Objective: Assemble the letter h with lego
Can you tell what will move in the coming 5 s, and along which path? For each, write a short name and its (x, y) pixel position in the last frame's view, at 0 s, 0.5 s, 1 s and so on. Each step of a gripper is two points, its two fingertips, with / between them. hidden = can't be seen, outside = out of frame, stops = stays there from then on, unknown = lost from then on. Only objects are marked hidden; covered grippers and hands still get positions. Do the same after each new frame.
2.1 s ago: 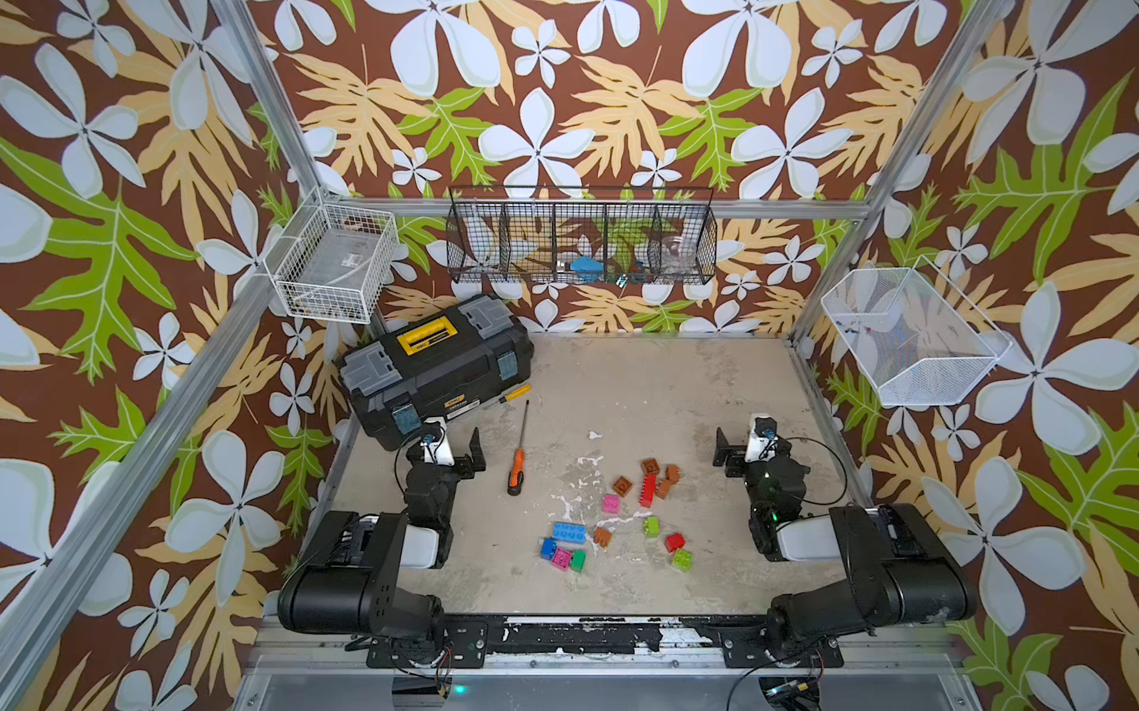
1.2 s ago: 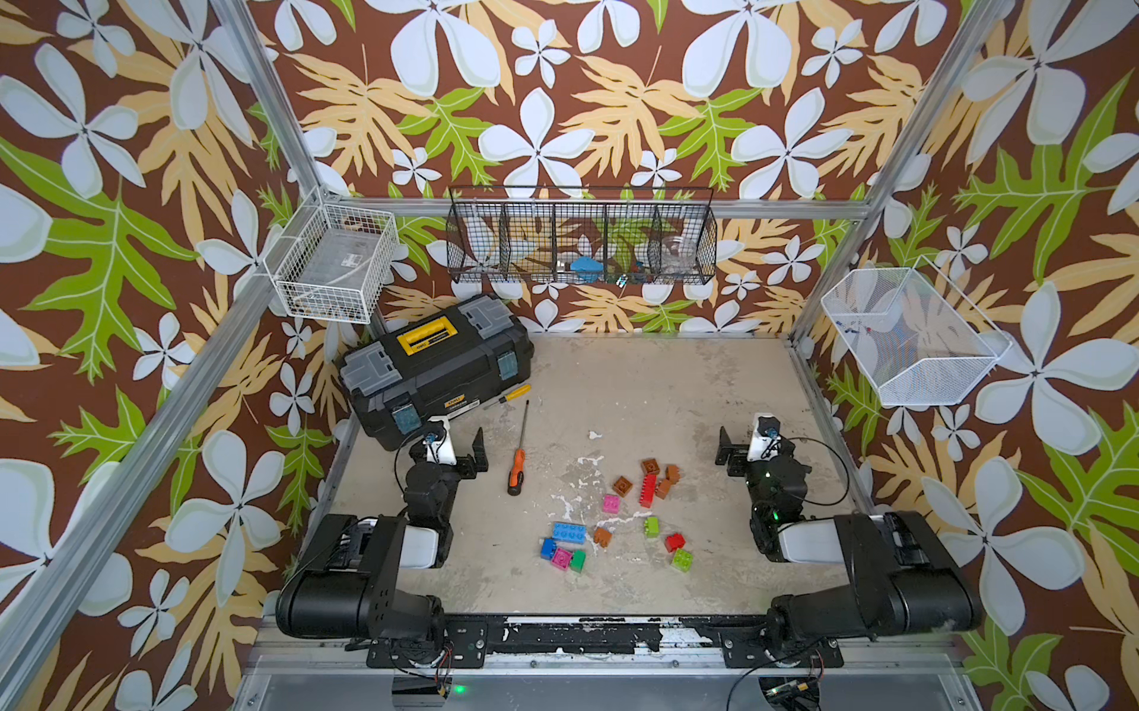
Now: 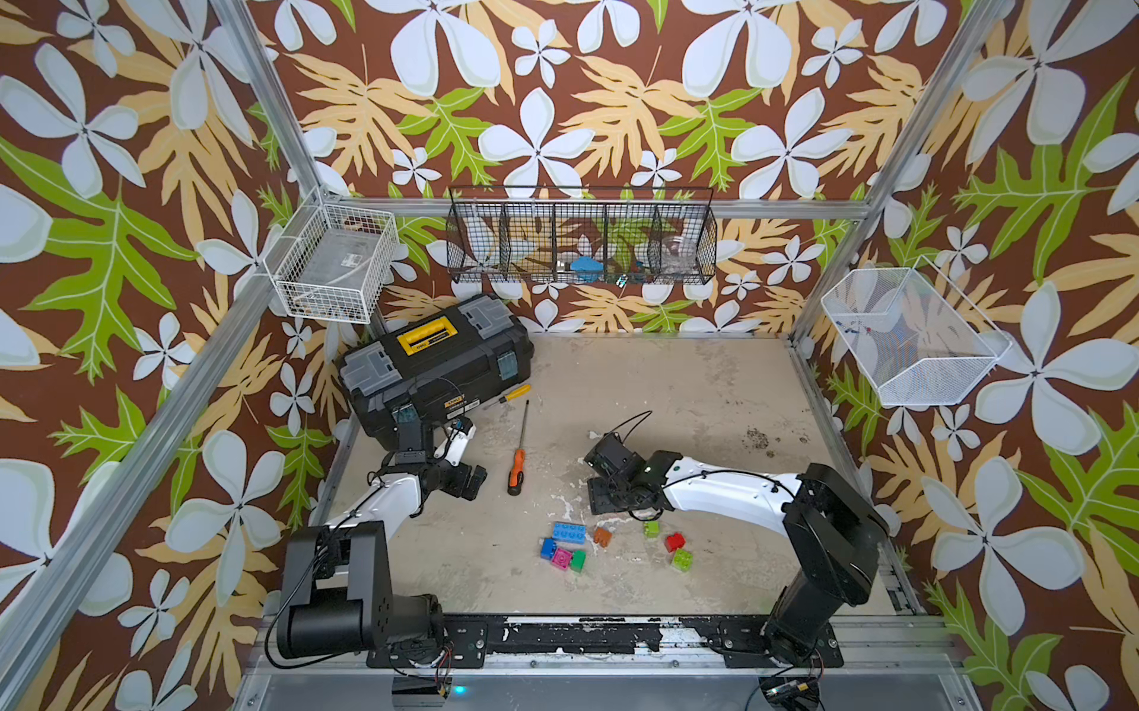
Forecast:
lime green square brick: (651, 526) (651, 526) (651, 526) (651, 526) hidden hidden hidden (573, 483) (562, 478) (553, 481) (546, 483)
robot's left gripper: (448, 460)/(484, 476) (446, 463)/(483, 478) (445, 465)/(482, 480) (446, 466)/(482, 481) (452, 465)/(487, 481) (477, 444)/(504, 469) (544, 454)/(547, 500) (560, 466)/(562, 500) (563, 471)/(565, 486) (543, 486)/(546, 500) (538, 471)/(545, 492)
robot's right gripper: (592, 499)/(621, 496) (600, 504)/(617, 504) (589, 460)/(601, 459) (584, 456)/(607, 455) (640, 522)/(662, 520) (642, 526)/(651, 525) (583, 499)/(591, 500) (555, 487)/(561, 490) (550, 476)/(556, 479) (600, 478)/(619, 490) (606, 482)/(629, 490)

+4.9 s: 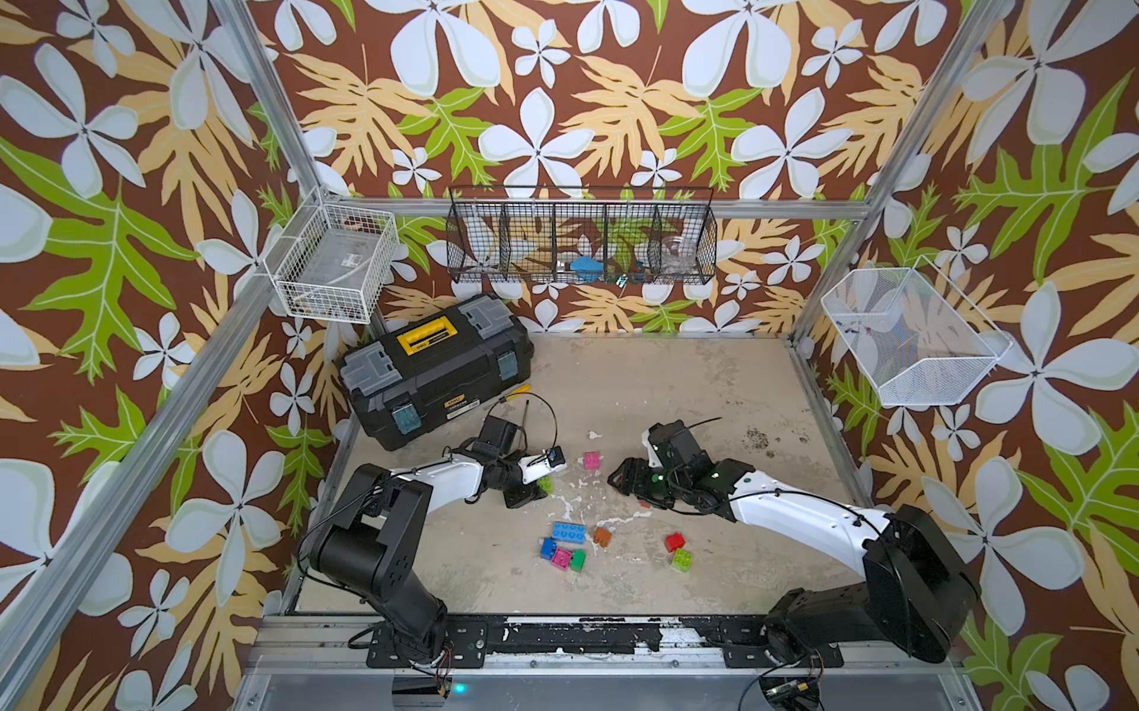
lime green square brick: (546, 483) (545, 482) hidden hidden hidden hidden hidden hidden hidden (594, 455) (594, 455)
robot's left gripper: (538, 475)/(544, 496) (513, 435)/(529, 461) (441, 462)/(469, 471) (427, 454)/(465, 463) stops
robot's right gripper: (609, 481)/(631, 490) (566, 477)/(590, 477) (533, 483)/(556, 474) (543, 481)/(556, 475) (580, 467)/(594, 465) (581, 459)/(595, 458) (586, 458)/(600, 457) (586, 462)/(599, 461) (587, 462)/(604, 459) (584, 437)/(604, 435) (594, 450)/(612, 447)

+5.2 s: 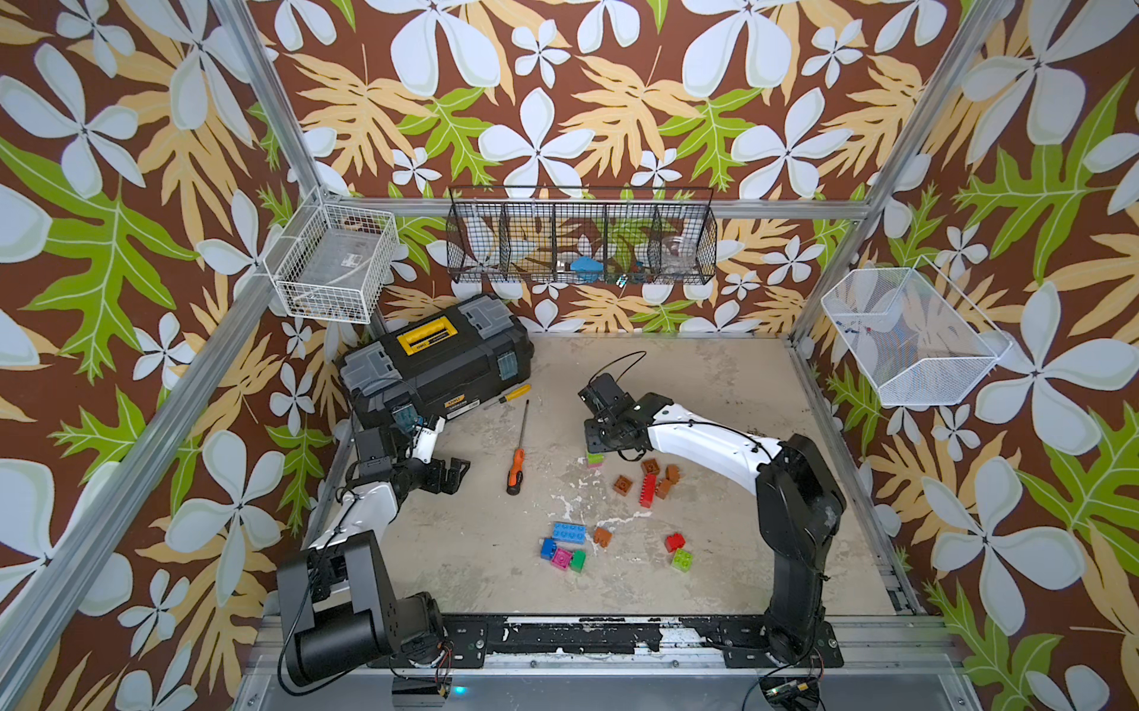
brown square brick: (621, 485) hidden hidden hidden hidden hidden (564, 454) (563, 461) (567, 464) (557, 462) (557, 458)
robot's left gripper: (431, 454)/(468, 465) (431, 455)/(468, 465) (431, 455)/(468, 465) (436, 452)/(471, 465) (452, 413)/(479, 433) (519, 416)/(529, 417) (557, 446)/(557, 446) stops
robot's right gripper: (591, 438)/(610, 436) (611, 475)/(637, 472) (612, 483)/(634, 484) (616, 483)/(631, 485) (595, 455)/(607, 455) (567, 454)/(576, 440) (557, 460)/(564, 443) (558, 468)/(565, 450) (561, 469)/(567, 452) (549, 467)/(555, 450) (551, 469)/(562, 440)

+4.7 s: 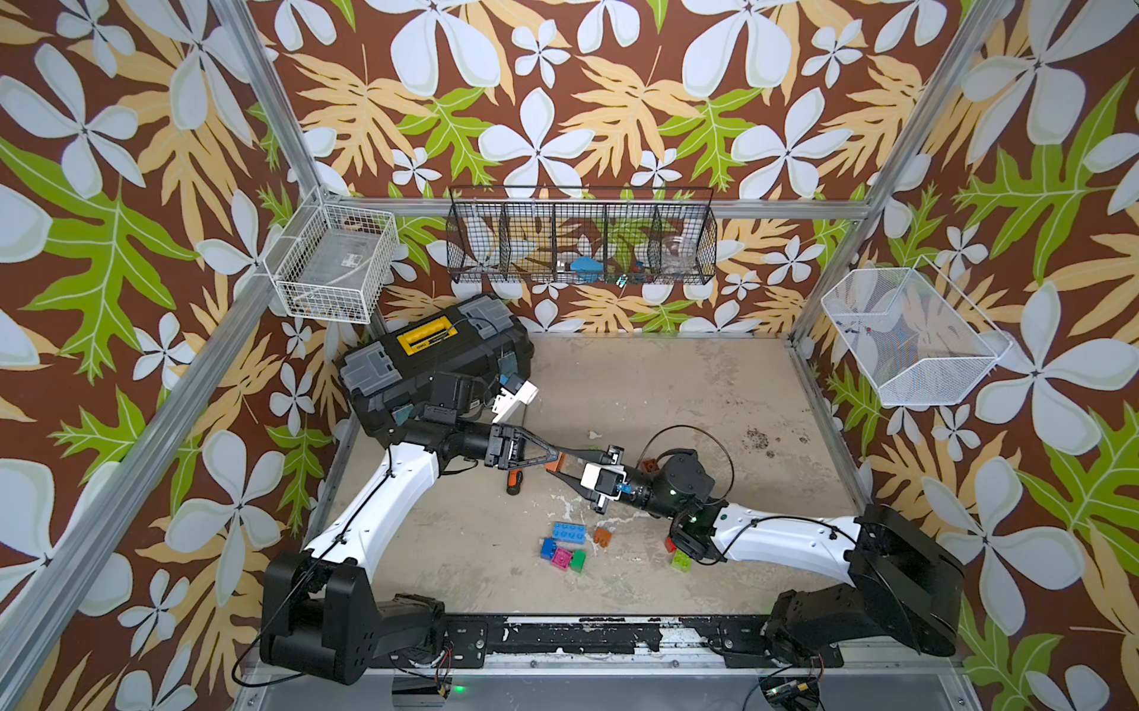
dark blue square brick: (548, 549) (548, 549) (548, 549) (548, 549) (548, 549) (548, 549) (548, 549) (550, 539) (568, 488) (576, 470) (561, 469)
robot's left gripper: (560, 455)/(558, 456) (561, 444)/(563, 446) (558, 443)/(567, 450) (544, 450)/(561, 465) (516, 417)/(542, 433) (459, 433)/(489, 441) (454, 433)/(484, 440) (453, 430)/(483, 437) (505, 433)/(526, 445) (553, 461)/(567, 476) (562, 468)/(570, 474)
robot's right gripper: (548, 466)/(554, 449) (569, 491)/(591, 438) (617, 506)/(645, 462) (630, 506)/(661, 471) (583, 543)/(595, 501) (545, 564)/(551, 533) (542, 558)/(548, 536) (541, 551)/(545, 537) (563, 494)/(571, 480) (575, 476)/(584, 462) (558, 477)/(566, 462)

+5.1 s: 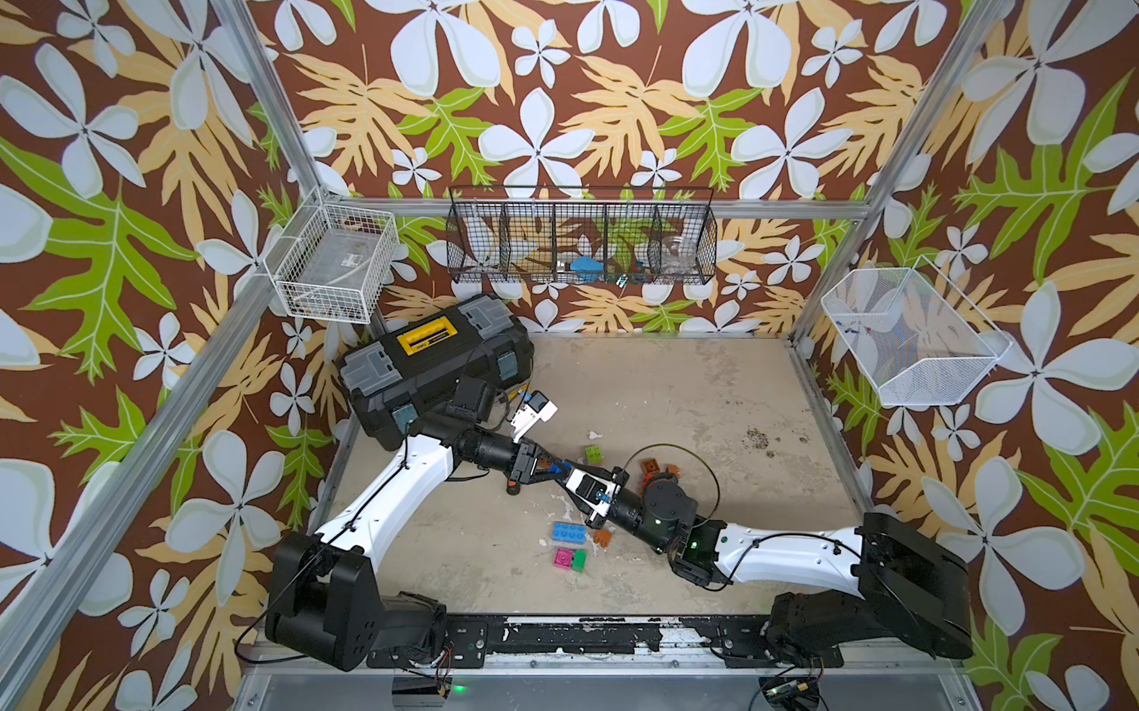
robot's left gripper: (563, 469)/(569, 474) (566, 473)/(569, 477) (566, 476)/(569, 480) (540, 443)/(557, 457) (461, 439)/(496, 446) (455, 435)/(491, 442) (454, 435)/(491, 443) (455, 435)/(491, 443) (441, 439)/(478, 443) stops
robot's right gripper: (556, 478)/(564, 463) (563, 490)/(578, 462) (557, 483)/(566, 468) (567, 491)/(574, 476) (608, 497)/(614, 484) (603, 509)/(614, 490) (614, 514)/(625, 497) (599, 494)/(607, 485) (541, 460)/(548, 449) stops

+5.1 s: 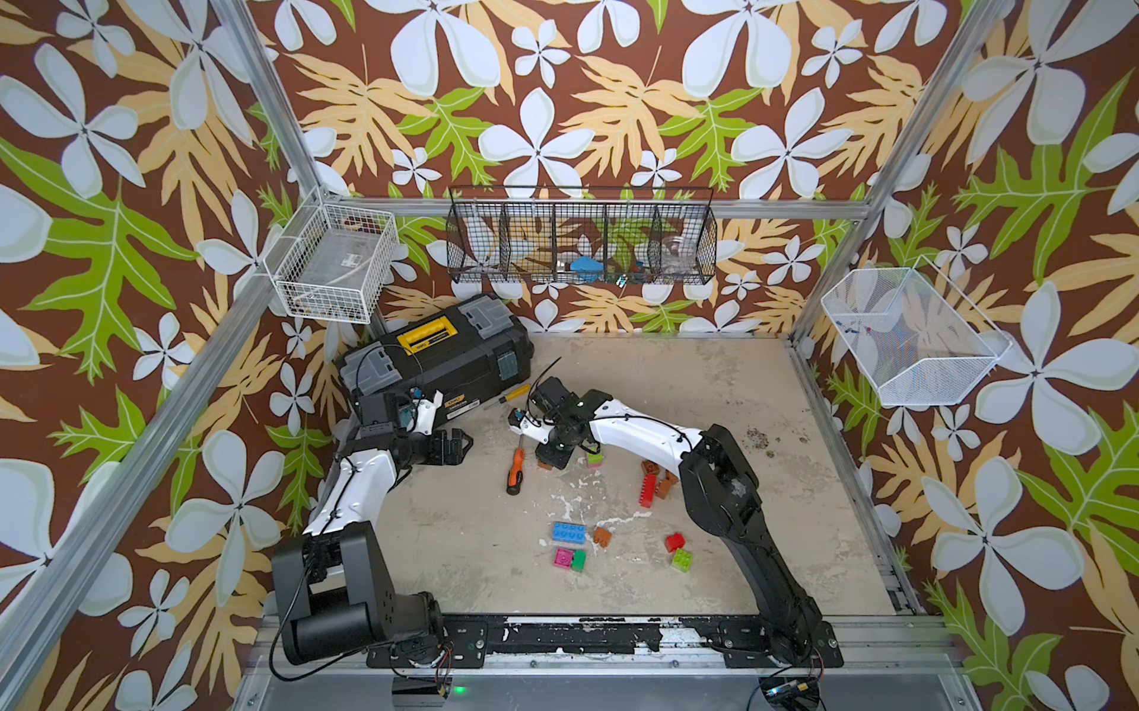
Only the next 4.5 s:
robot's right gripper: (543, 462)/(548, 451) (545, 463)/(550, 453) (548, 465)/(554, 454) (558, 468)/(564, 458) (563, 474)/(570, 464) (564, 473)/(571, 463) (566, 477)/(572, 467) (564, 479)/(570, 468) (558, 474)/(564, 464) (575, 418)/(585, 411)

